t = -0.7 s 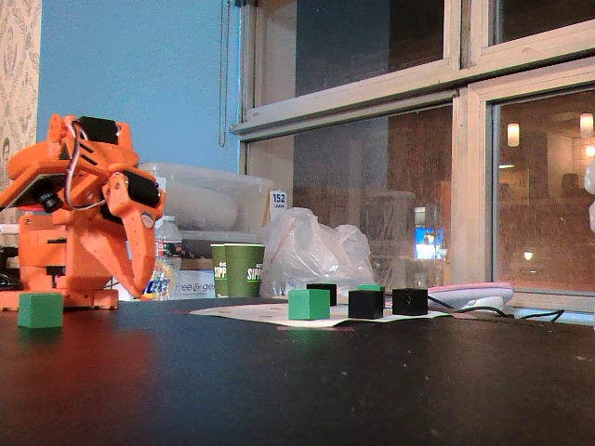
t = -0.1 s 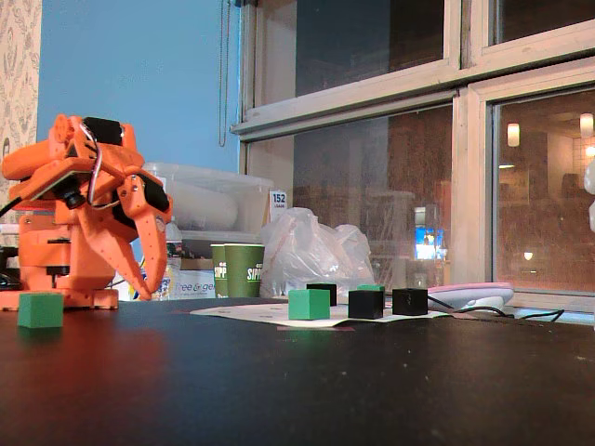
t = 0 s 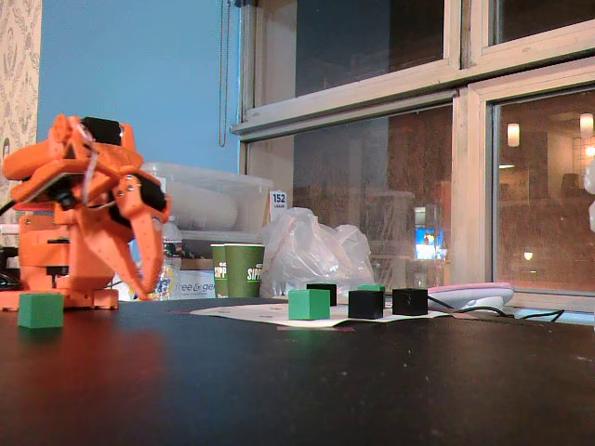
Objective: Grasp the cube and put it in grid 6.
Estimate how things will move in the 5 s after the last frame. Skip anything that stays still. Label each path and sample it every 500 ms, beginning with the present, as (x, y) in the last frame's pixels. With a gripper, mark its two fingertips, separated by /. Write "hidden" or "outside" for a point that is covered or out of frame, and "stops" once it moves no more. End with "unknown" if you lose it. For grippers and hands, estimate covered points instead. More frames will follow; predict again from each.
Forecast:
orange robot gripper: (143, 298)/(149, 295) (136, 298)/(141, 295) (128, 275)/(132, 272) (116, 164)/(121, 159) (68, 170)/(73, 165) (20, 175)/(26, 172) (6, 192)/(50, 187) (12, 236)/(56, 232) (29, 261)/(71, 263) (49, 240)/(84, 249) (14, 247)/(49, 254)

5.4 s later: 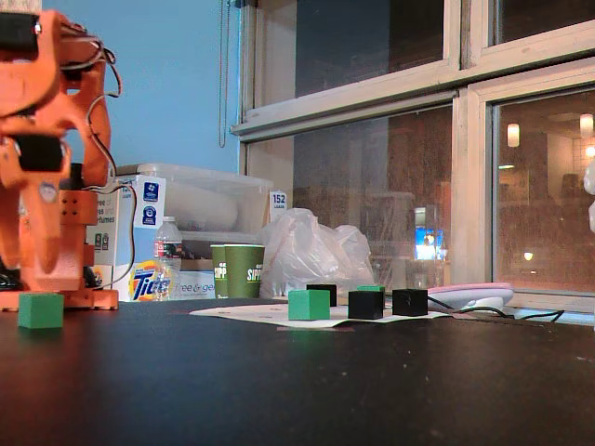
green cube: (40, 310) (40, 310) (41, 310) (40, 310) (33, 309) (149, 257) (259, 262) (247, 281) (227, 306) stops
orange robot gripper: (11, 268)/(48, 272) (22, 269)/(62, 277) (26, 283)/(68, 288) (28, 294)/(67, 297) (23, 295)/(45, 300) (136, 244)/(167, 247) (244, 253)/(276, 254) (244, 254)/(284, 256) (213, 224)/(258, 220) (170, 202)/(204, 190) (172, 255)/(191, 249)

